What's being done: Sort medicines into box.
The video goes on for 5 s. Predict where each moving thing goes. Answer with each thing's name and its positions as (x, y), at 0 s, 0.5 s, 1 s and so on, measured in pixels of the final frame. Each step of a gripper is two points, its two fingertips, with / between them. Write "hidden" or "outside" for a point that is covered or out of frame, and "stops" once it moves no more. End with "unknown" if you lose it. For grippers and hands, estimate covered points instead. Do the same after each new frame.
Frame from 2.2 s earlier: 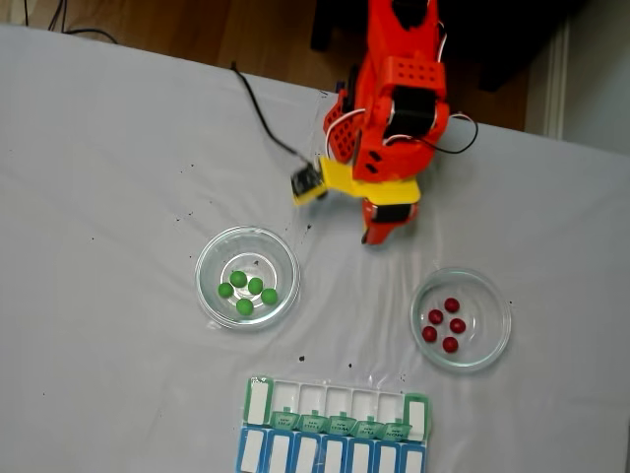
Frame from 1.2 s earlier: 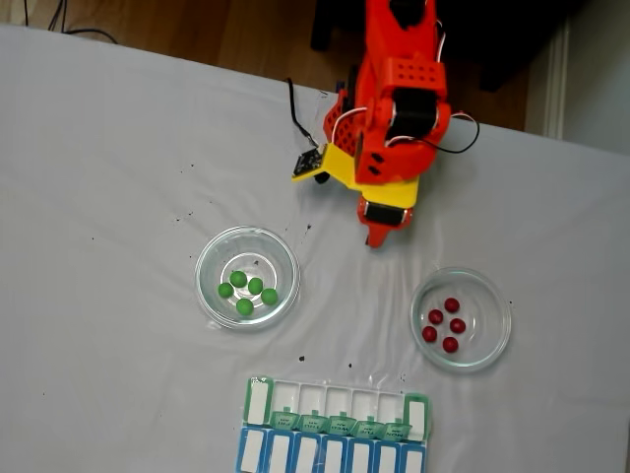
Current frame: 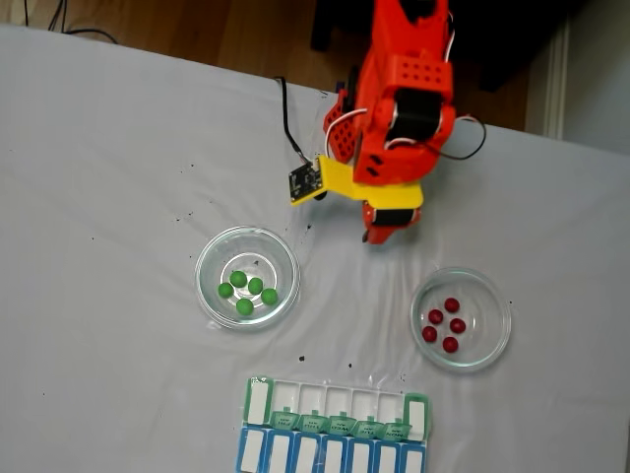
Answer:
robot gripper: (364, 237)/(365, 242) (394, 245)/(397, 248) (419, 269)/(423, 274) (439, 284)/(448, 291) (448, 292)/(461, 302) (453, 295)/(466, 307) (456, 296)/(471, 308) (458, 298)/(475, 308) (456, 298)/(474, 308) (454, 298)/(471, 308) (451, 300)/(469, 309)

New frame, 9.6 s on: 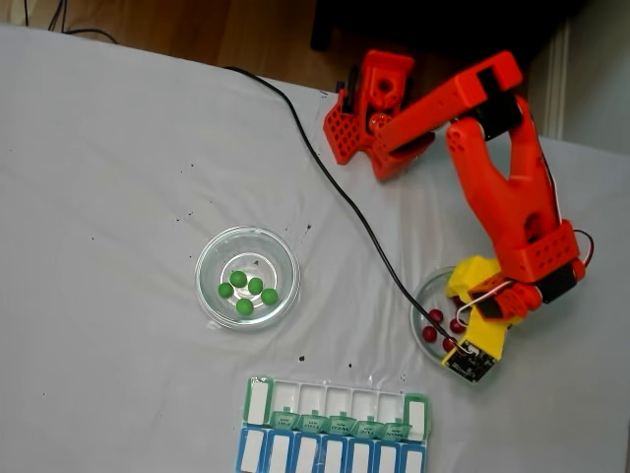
robot gripper: (452, 297)/(466, 305) (456, 299)/(470, 307) (441, 316)/(452, 328) (413, 343)/(421, 356) (389, 383)/(395, 397) (382, 400)/(388, 413) (381, 403)/(387, 417) (381, 406)/(387, 420) (378, 404)/(385, 421) (377, 401)/(385, 420) (386, 390)/(394, 408)

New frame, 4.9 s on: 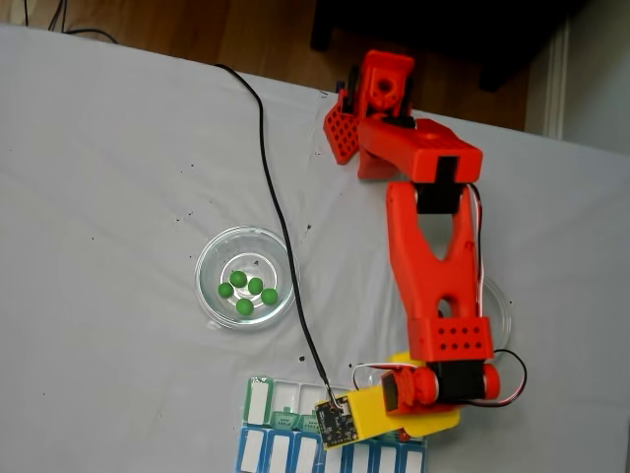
robot gripper: (378, 397)/(385, 415) (420, 363)/(430, 379) (462, 328)/(474, 343) (467, 313)/(481, 327) (462, 313)/(476, 327) (455, 317)/(468, 331) (450, 323)/(462, 338) (450, 332)/(463, 347) (451, 331)/(463, 346) (448, 329)/(461, 344) (446, 327)/(459, 342)

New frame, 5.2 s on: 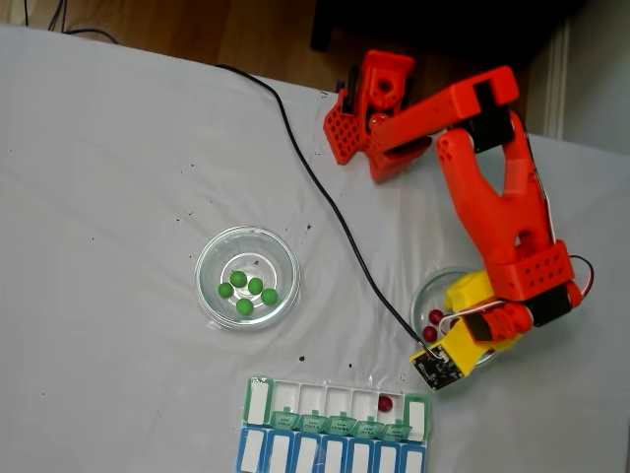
robot gripper: (445, 326)/(458, 342) (444, 327)/(458, 344) (442, 328)/(456, 345) (445, 330)/(458, 348) (447, 332)/(461, 349) (449, 333)/(463, 350) (449, 335)/(462, 351) (448, 337)/(460, 351) (449, 336)/(460, 349) (455, 334)/(466, 346) (461, 331)/(471, 344)

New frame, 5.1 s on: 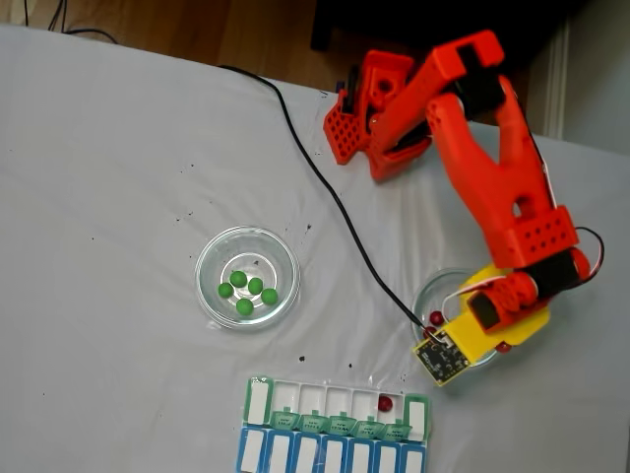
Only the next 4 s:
robot gripper: (463, 330)/(472, 343) (419, 359)/(425, 374) (374, 385)/(379, 400) (355, 394)/(359, 409) (349, 399)/(353, 413) (357, 406)/(361, 421) (364, 409)/(369, 424) (365, 405)/(370, 420) (364, 407)/(376, 431)

